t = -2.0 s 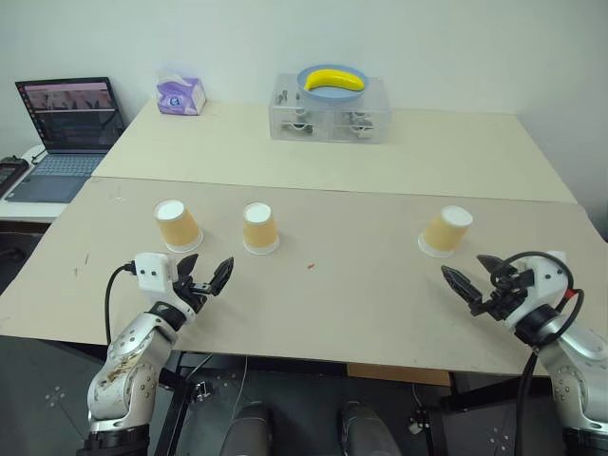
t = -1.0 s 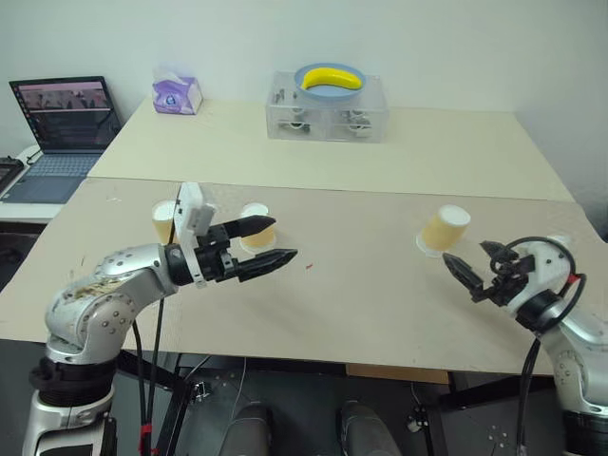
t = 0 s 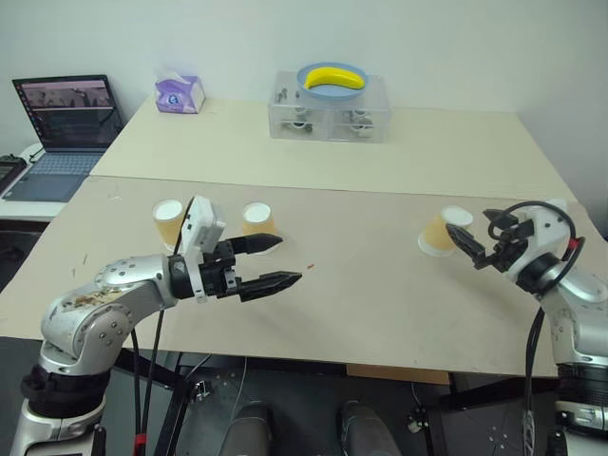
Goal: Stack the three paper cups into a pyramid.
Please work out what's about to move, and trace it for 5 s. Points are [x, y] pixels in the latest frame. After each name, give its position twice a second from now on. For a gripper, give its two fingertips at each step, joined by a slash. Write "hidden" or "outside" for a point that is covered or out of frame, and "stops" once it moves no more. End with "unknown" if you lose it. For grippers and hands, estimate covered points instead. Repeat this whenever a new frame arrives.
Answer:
yellow paper cup: [445, 232] [445, 232] [444, 232] [442, 231] [419, 231] [363, 231] [348, 245] [348, 251] [347, 248] [348, 247] [353, 247]
left gripper: [283, 240]/[303, 275] [281, 236]/[302, 270] [278, 232]/[299, 266] [277, 233]/[299, 265] [270, 237]/[291, 269] [255, 247]/[276, 280] [256, 248]/[277, 281] [260, 248]/[281, 280] [261, 247]/[282, 279] stops
right gripper: [446, 224]/[483, 212] [446, 222]/[482, 210] [442, 225]/[475, 214] [437, 222]/[467, 212] [413, 222]/[439, 209] [359, 226]/[379, 204] [343, 245]/[358, 218] [343, 251]/[357, 225] [342, 246]/[356, 222] [340, 250]/[359, 223] [361, 243]/[374, 219]

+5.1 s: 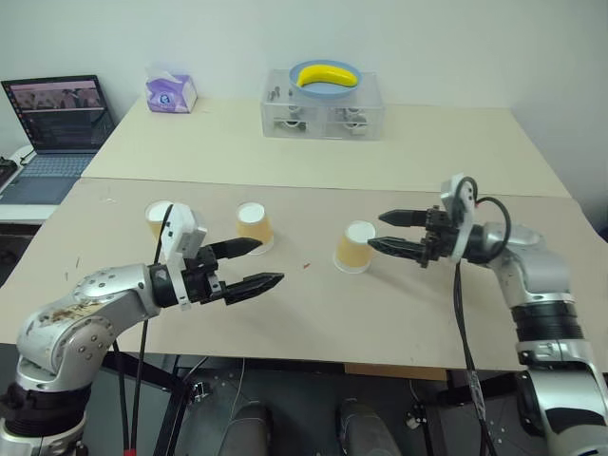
yellow paper cup: [254, 228] [257, 228] [259, 227] [259, 227] [259, 227] [262, 227] [264, 226] [267, 231] [271, 239] [281, 243] [310, 233]
left gripper: [263, 243]/[284, 276] [233, 236]/[261, 258] [206, 228]/[240, 241] [222, 222]/[254, 237] [237, 217]/[268, 232] [245, 211]/[276, 227] [248, 207]/[279, 222] [254, 210]/[282, 227] [263, 217]/[285, 236] [277, 219]/[294, 240] [306, 208]/[323, 230]
right gripper: [367, 241]/[378, 218] [379, 247]/[389, 221] [385, 249]/[397, 220] [386, 248]/[398, 220] [386, 248]/[399, 220] [387, 248]/[399, 219] [387, 248]/[399, 219] [387, 247]/[400, 219] [387, 247]/[401, 218] [388, 246]/[403, 216] [392, 245]/[407, 215]

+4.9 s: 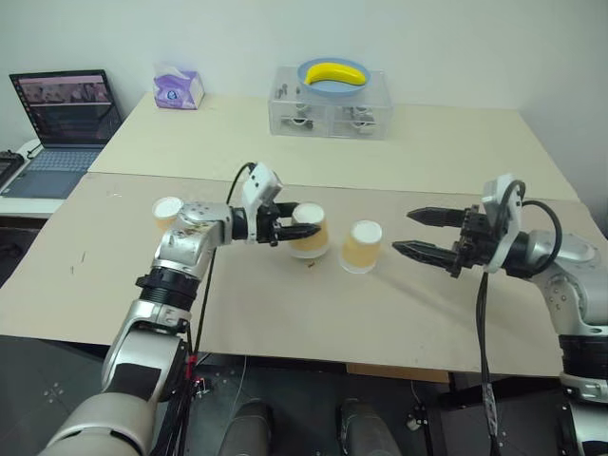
yellow paper cup: [309, 231] [315, 239] [321, 241] stops
yellow paper cup: [176, 223] [176, 223] [176, 223] [176, 223] [177, 223] [181, 222] [182, 221] [182, 221] [181, 206] [239, 175] [333, 164]
left gripper: [304, 206]/[321, 228] [313, 216]/[330, 237] [320, 210]/[337, 233] [302, 175]/[327, 194] [229, 143]/[266, 141] [167, 181]/[208, 171] [146, 202]/[187, 189] [155, 211]/[192, 200] [160, 201]/[193, 192] [222, 164]/[252, 169] [318, 143]/[344, 165]

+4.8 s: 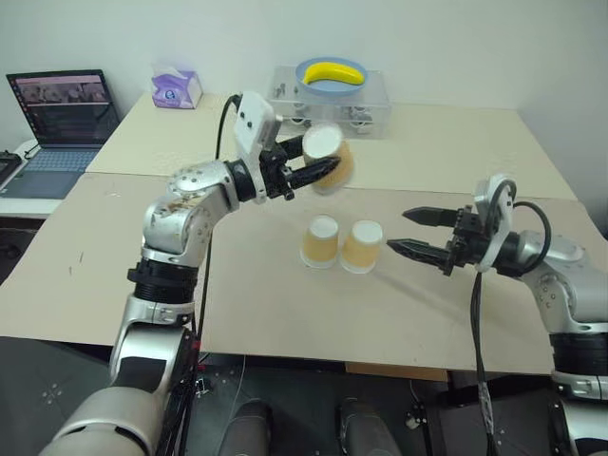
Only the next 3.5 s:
yellow paper cup: [329, 159] [340, 172] [352, 185] [354, 193] [351, 199] [351, 204] [353, 205] [357, 207]
left gripper: [313, 139]/[341, 160] [326, 150]/[350, 172] [340, 162]/[358, 185] [343, 169]/[360, 192] [343, 165]/[360, 189] [348, 144]/[365, 167] [274, 156]/[300, 163] [178, 177]/[214, 165]
right gripper: [387, 242]/[402, 214] [391, 250]/[407, 220] [396, 257]/[411, 227] [397, 260]/[413, 230] [397, 260]/[413, 230] [398, 259]/[414, 229] [416, 238]/[441, 216] [440, 205]/[478, 199]

